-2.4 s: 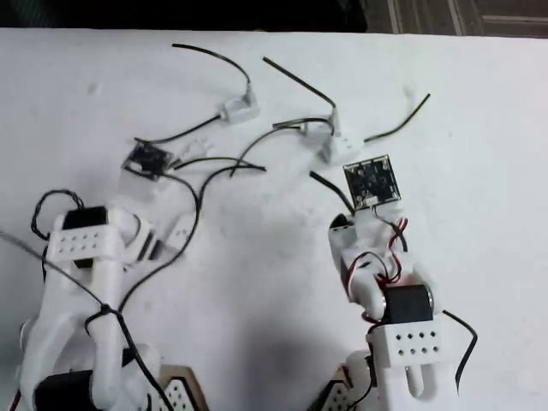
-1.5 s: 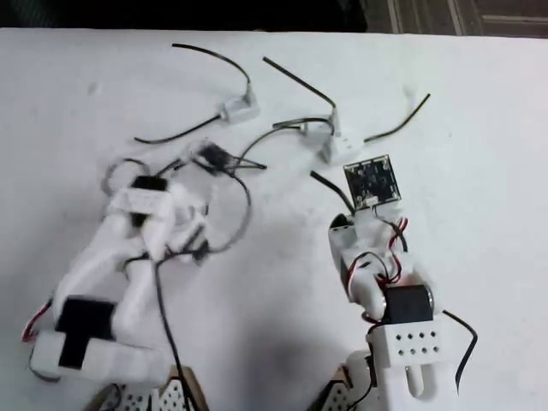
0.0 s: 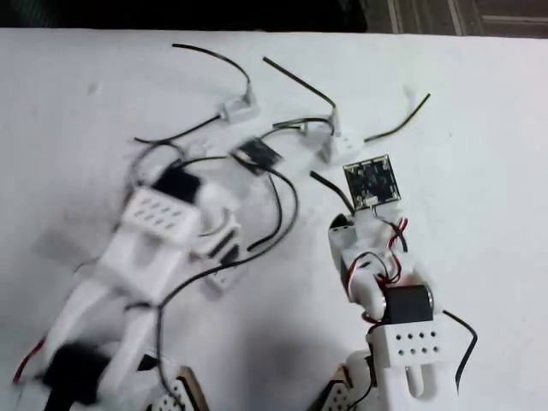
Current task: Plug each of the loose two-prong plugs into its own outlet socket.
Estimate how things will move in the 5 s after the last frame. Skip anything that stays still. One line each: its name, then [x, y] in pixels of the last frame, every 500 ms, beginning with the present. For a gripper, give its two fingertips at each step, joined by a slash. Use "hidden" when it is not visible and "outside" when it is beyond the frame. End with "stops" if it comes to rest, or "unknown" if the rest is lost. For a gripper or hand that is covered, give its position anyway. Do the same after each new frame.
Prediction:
white two-prong plug with black cord: [358, 223] [311, 244] [246, 265] [226, 267] [223, 268] [220, 267] [222, 269] [225, 272] stops
left gripper: [231, 262]/[215, 246] [140, 253]/[128, 245] [119, 273]/[106, 266] [122, 277]/[109, 271] stops
right gripper: [339, 217]/[352, 218] [291, 244]/[303, 242] [226, 268]/[237, 262] [208, 275]/[218, 267] [207, 280]/[218, 270] [208, 282]/[219, 271] [209, 282]/[220, 272] [212, 285]/[223, 274] [215, 288]/[226, 277] [220, 289]/[231, 276] [231, 290]/[241, 265]

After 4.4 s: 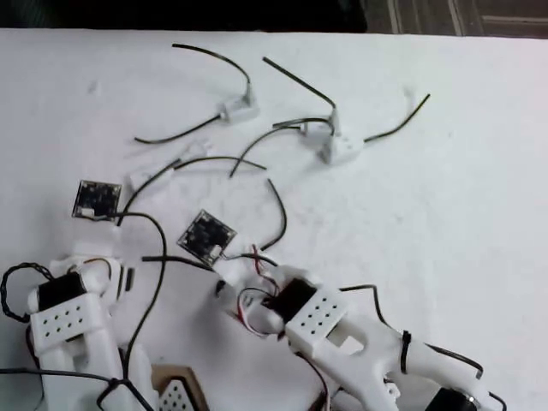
white outlet socket with black cord: [232, 277] [232, 277] [232, 277] [230, 277] [224, 286] [295, 229] [346, 179] [324, 165] [315, 169] stops
white two-prong plug with black cord: [230, 277] [228, 274] [228, 274] hidden hidden hidden [318, 161] [308, 160] [291, 174] stops
left gripper: [123, 279]/[110, 273] [124, 280]/[111, 274] [124, 280]/[111, 274] [124, 280]/[111, 274] [124, 280]/[111, 274] [124, 280]/[111, 274] [124, 280]/[111, 274] [121, 281]/[109, 275] [112, 286]/[99, 280] [97, 296]/[84, 291] [92, 301]/[79, 295]
right gripper: [218, 289]/[228, 278] [229, 289]/[241, 267] [239, 292]/[241, 259] [223, 291]/[226, 262] [221, 293]/[223, 271] [286, 234]/[296, 216] [333, 185]/[348, 170] [324, 181]/[348, 158] [286, 184]/[311, 159] [218, 175]/[241, 150] [188, 168]/[207, 148]

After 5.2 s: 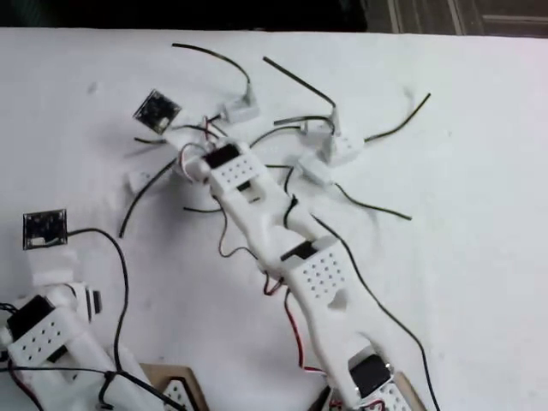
white two-prong plug with black cord: [192, 152] [185, 163] hidden hidden hidden hidden [198, 195] [200, 191] stops
white outlet socket with black cord: [147, 178] [158, 208] [180, 252] stops
right gripper: [186, 166]/[202, 150] [186, 185]/[196, 174] [200, 222]/[210, 214] [209, 237]/[220, 226] [203, 226]/[215, 216] [196, 214]/[211, 205] [191, 203]/[207, 194] [192, 189]/[208, 181] [199, 200]/[213, 191] [209, 227]/[222, 218] [219, 254]/[231, 244]

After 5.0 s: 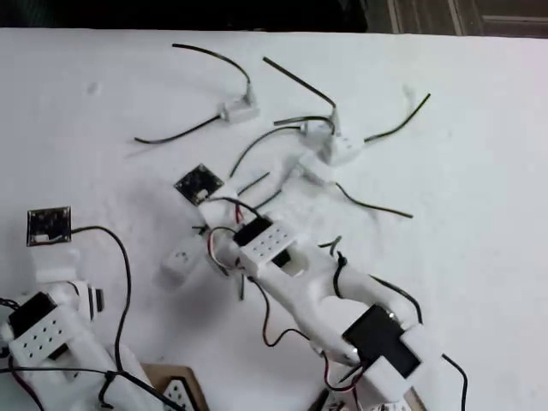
white two-prong plug with black cord: [203, 192] [208, 199] [254, 204] [337, 206] [332, 249] hidden hidden hidden [277, 200] [330, 188] [356, 177]
right gripper: [219, 254]/[231, 244] [243, 237]/[253, 228] [289, 226]/[299, 219] [355, 218]/[366, 215] [335, 254]/[346, 248] [325, 272]/[335, 264] [312, 276]/[323, 268] [286, 242]/[297, 235] [255, 182]/[268, 176] [315, 170]/[345, 165] [324, 189]/[367, 180]

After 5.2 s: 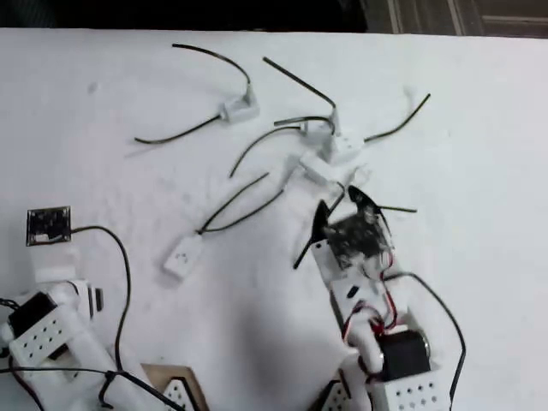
white two-prong plug with black cord: [356, 177] [356, 177] [356, 177] [353, 185] [351, 196] [360, 194] [364, 193] [364, 191] [361, 179] [348, 180] [325, 258]
right gripper: [322, 199]/[351, 186] [338, 225]/[367, 187] [341, 219]/[361, 182] [342, 209]/[355, 182] [335, 206]/[357, 184] [347, 205]/[370, 182] [356, 205]/[376, 182] [358, 202]/[374, 183] [356, 188]/[368, 173] [351, 192]/[360, 176] [320, 264]/[330, 252]

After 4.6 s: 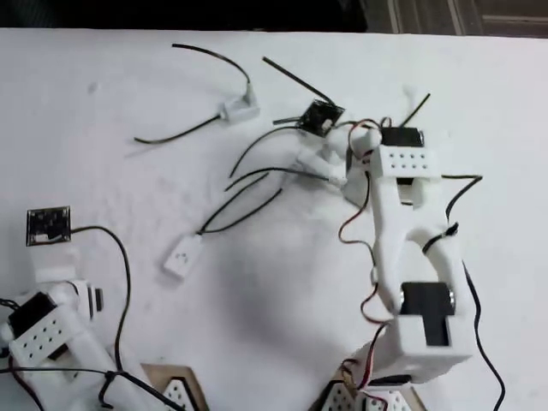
white two-prong plug with black cord: [345, 181] [319, 277] [303, 286] [298, 283] [297, 276] [294, 253] [298, 214] [314, 217] stops
white outlet socket with black cord: [182, 255] [182, 255] [182, 255] [182, 255] [182, 255] [182, 255] [182, 255] [182, 255] [161, 242] [122, 219] [132, 225]
left gripper: [94, 299]/[81, 294] [94, 299]/[81, 294] [94, 299]/[81, 294] [94, 299]/[81, 294] [94, 299]/[81, 294] [97, 289]/[84, 283] [161, 277]/[149, 267] [193, 281]/[173, 258] [170, 254]/[150, 232] [132, 235]/[111, 215] [141, 244]/[121, 224]
right gripper: [349, 193]/[358, 178] [313, 282]/[324, 271] [298, 293]/[309, 280] [289, 291]/[300, 278] [289, 285]/[300, 273] [281, 261]/[293, 250] [289, 216]/[307, 214] [305, 216]/[325, 217] stops

